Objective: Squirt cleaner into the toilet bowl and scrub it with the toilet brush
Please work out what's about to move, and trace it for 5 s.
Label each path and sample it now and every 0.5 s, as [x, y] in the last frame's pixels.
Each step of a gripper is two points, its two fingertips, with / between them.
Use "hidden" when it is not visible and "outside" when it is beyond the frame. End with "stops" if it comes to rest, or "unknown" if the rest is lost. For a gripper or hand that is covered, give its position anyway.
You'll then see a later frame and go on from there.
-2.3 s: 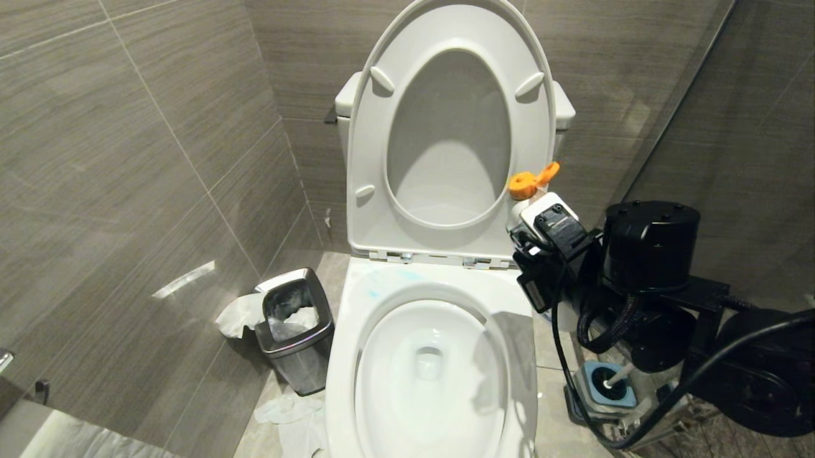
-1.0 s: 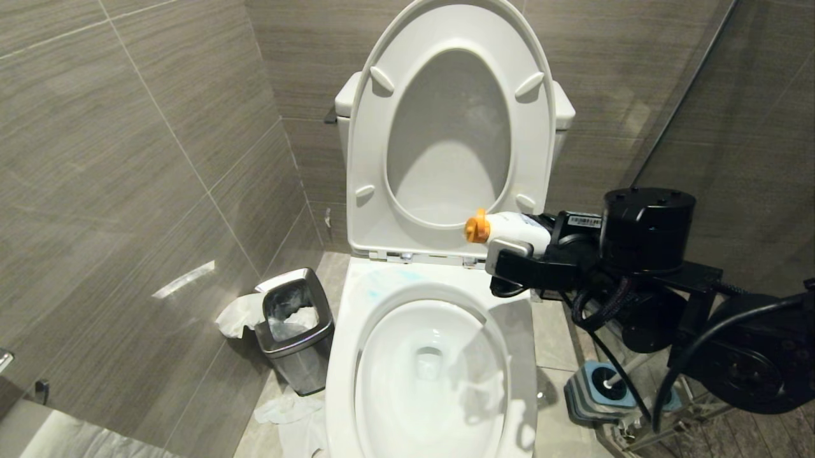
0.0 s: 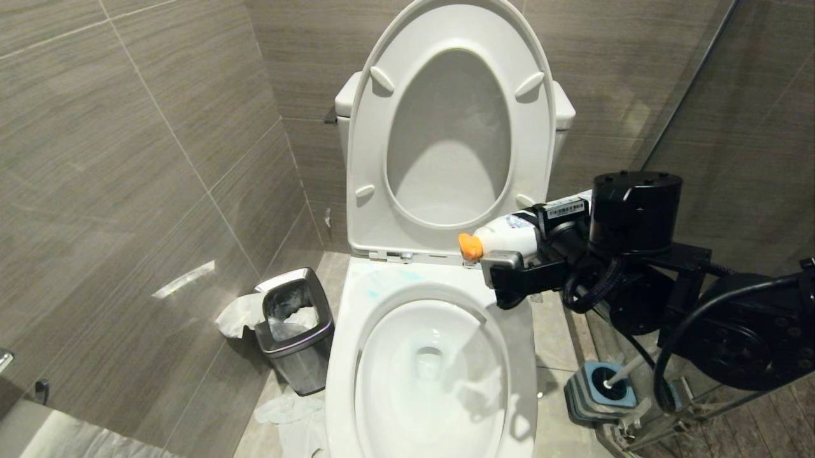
white cleaner bottle with orange cap: [539, 223] [533, 218] [528, 213] [525, 210] [527, 210] [529, 210] [537, 209] [534, 211] [528, 214] [556, 210] [619, 222]
robot's right gripper: [542, 237]/[539, 206] [542, 229]/[536, 199] [538, 226]/[531, 195] [520, 222]/[514, 191] [522, 225]/[516, 194] [527, 225]/[521, 193] [535, 224]/[524, 194] [533, 223]/[524, 192] [526, 220]/[530, 186] [545, 215]/[564, 180] [582, 217]/[617, 193]

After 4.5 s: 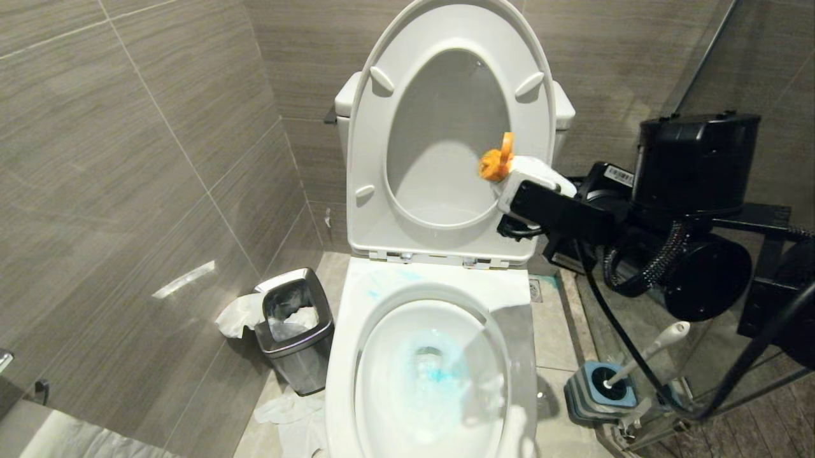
white cleaner bottle with orange cap: [558, 210] [625, 223] [697, 244] [703, 260] [685, 251] [667, 241] [648, 232] [631, 219] [617, 208] [606, 207] [590, 221]
toilet brush with white handle: [635, 364] [635, 364] [635, 364] [638, 362] [652, 351] [665, 341] [682, 331] [706, 323] [721, 319] stops
robot's right gripper: [546, 215]/[567, 180] [587, 217]/[622, 194] [674, 245]/[710, 235] [673, 258]/[708, 250] [656, 257]/[688, 251] [646, 242]/[678, 236] [632, 225]/[663, 220] [609, 215]/[638, 211] [600, 207]/[629, 204] [589, 203]/[616, 201] [565, 205]/[590, 204]

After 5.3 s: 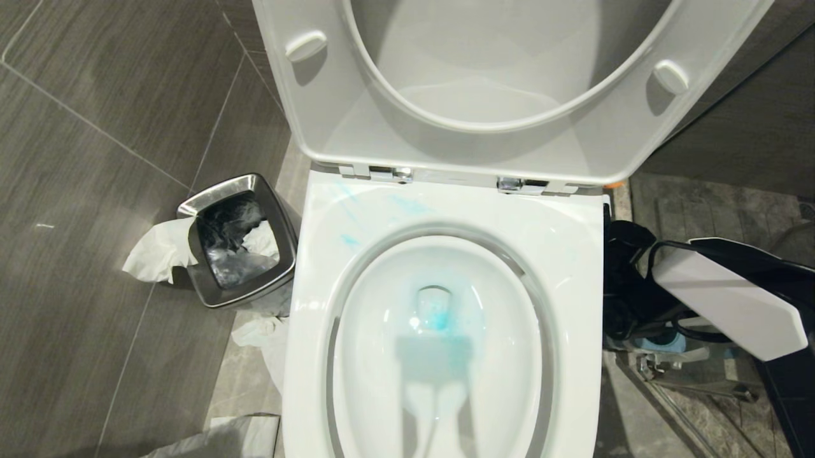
robot's right gripper: [555, 208]/[579, 206] [547, 203]/[570, 201] [542, 212]/[565, 210] [538, 224]/[560, 221] [537, 224]/[559, 222] [535, 228]/[556, 226] [528, 228]/[563, 224] [525, 254]/[566, 248] [540, 273]/[587, 266] [598, 284]/[630, 279] [674, 290]/[676, 289]

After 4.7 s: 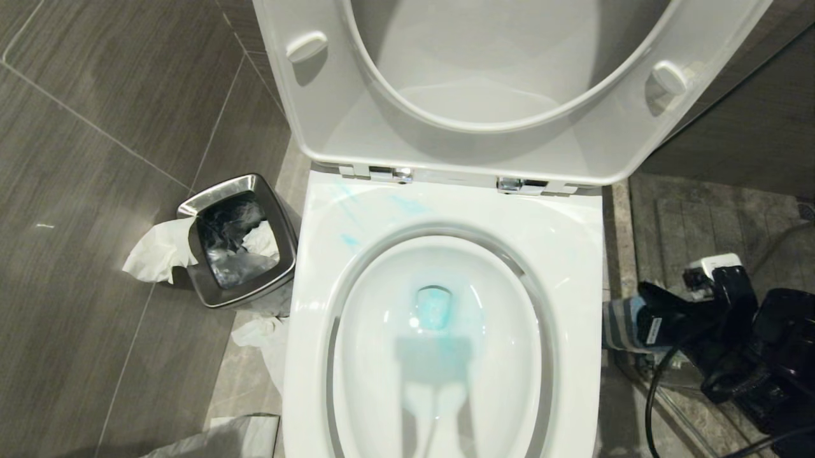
robot's right gripper: [638, 289]/[645, 288] [703, 278]/[704, 278] [729, 281]/[731, 281] [778, 204]/[780, 204] outside outside outside outside [807, 397]/[808, 396] [763, 360]/[765, 360] [722, 353]/[772, 355]

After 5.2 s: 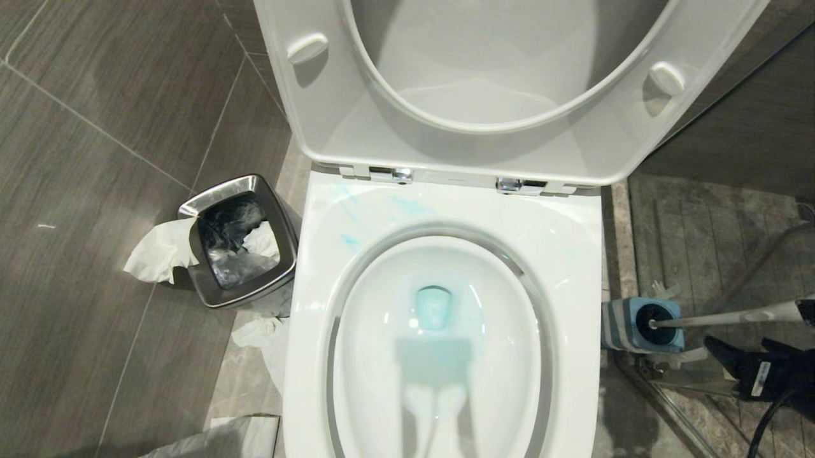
toilet brush with white handle: [721, 318] [721, 318] [721, 318] [721, 317] [720, 313] [719, 306] [723, 305] [732, 313] [737, 301] [725, 312] [719, 313]
robot's right gripper: [709, 342]/[767, 347] [692, 337]/[760, 344] [707, 335]/[782, 346] [700, 310]/[775, 316] [693, 298]/[766, 303] [709, 287]/[739, 288] [724, 306]/[734, 306] [734, 322]/[744, 322] [757, 314]/[767, 314] [778, 286]/[780, 286] [755, 312]/[756, 312]

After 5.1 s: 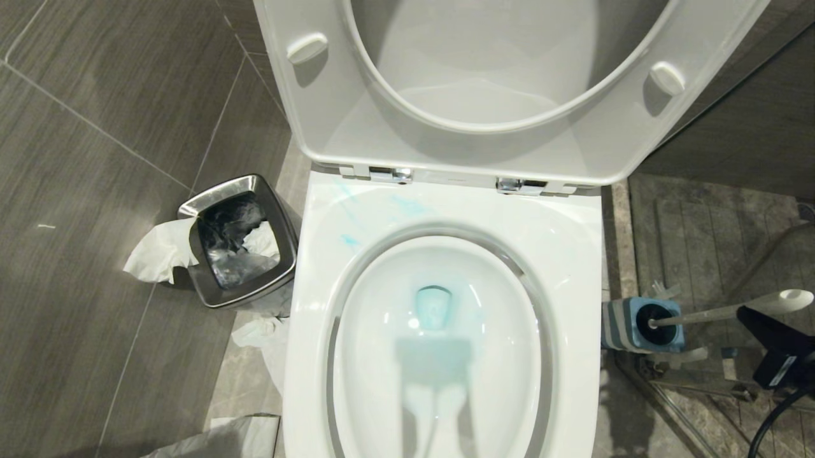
toilet brush with white handle: [718, 313] [718, 313] [718, 313] [718, 313] [718, 313] [716, 309] [715, 301] [713, 298] [715, 296] [730, 311] [731, 308]
robot's right gripper: [742, 315]/[743, 315] [721, 380]/[722, 380] [714, 368]/[745, 367] [709, 348]/[766, 348] [698, 322]/[762, 321] [689, 295]/[754, 291] [683, 285]/[747, 279] [694, 280]/[724, 277] [698, 287]/[708, 286] [711, 308]/[722, 306] [751, 291]/[763, 290]

